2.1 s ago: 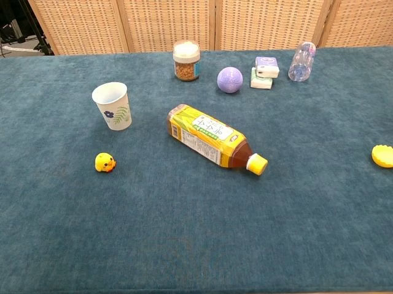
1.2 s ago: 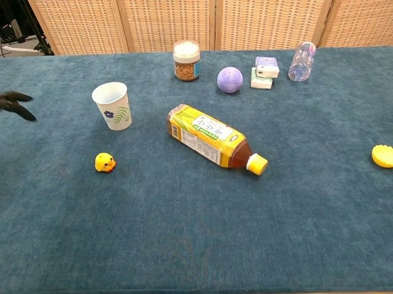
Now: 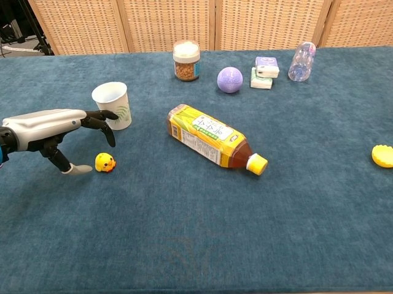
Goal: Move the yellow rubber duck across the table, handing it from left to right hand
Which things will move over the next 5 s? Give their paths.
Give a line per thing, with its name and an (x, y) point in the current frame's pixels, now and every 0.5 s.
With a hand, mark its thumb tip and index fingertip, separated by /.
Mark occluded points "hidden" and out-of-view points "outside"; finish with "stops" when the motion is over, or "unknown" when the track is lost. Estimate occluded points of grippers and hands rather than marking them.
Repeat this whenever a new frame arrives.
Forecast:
yellow rubber duck: (105, 162) (103, 166) (99, 160) (120, 161) (191, 178) (227, 202) (236, 211) (234, 212) stops
left robot hand: (91, 168)/(114, 146) (93, 170)/(106, 157) (88, 164)/(102, 150) (108, 164)/(125, 150) (177, 179)/(199, 167) (214, 202)/(236, 192) (224, 212)/(244, 202) (220, 205)/(254, 180) (214, 192)/(273, 143) (107, 93)/(152, 1) outside

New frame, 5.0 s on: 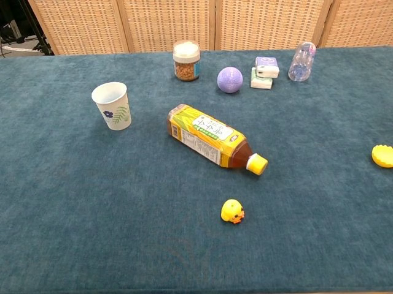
yellow rubber duck: (232, 211) (232, 211) (232, 211) (232, 211) (232, 211) (232, 211) (228, 208) (227, 202) (259, 121) (335, 119) (363, 128)
right robot hand: outside (388, 149)/(329, 80) (300, 187)/(241, 142) (258, 216)/(205, 184) (248, 221)/(206, 195) (239, 221)/(209, 200) (233, 216)/(218, 205) (232, 211)/(216, 198) (263, 130)/(249, 115) (339, 126)/(327, 113) (367, 136)/(353, 122)

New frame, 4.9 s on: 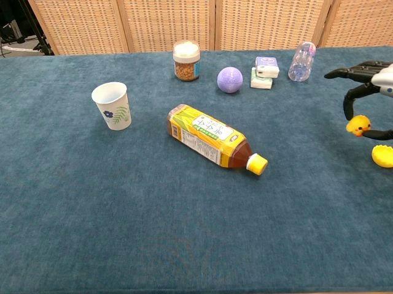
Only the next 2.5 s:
yellow rubber duck: (359, 126) (378, 139) (386, 148) (385, 153) stops
right robot hand: (363, 134)/(349, 119) (383, 147)/(369, 132) (392, 156)/(378, 142) (392, 156)/(375, 141) (392, 141)/(379, 124) outside

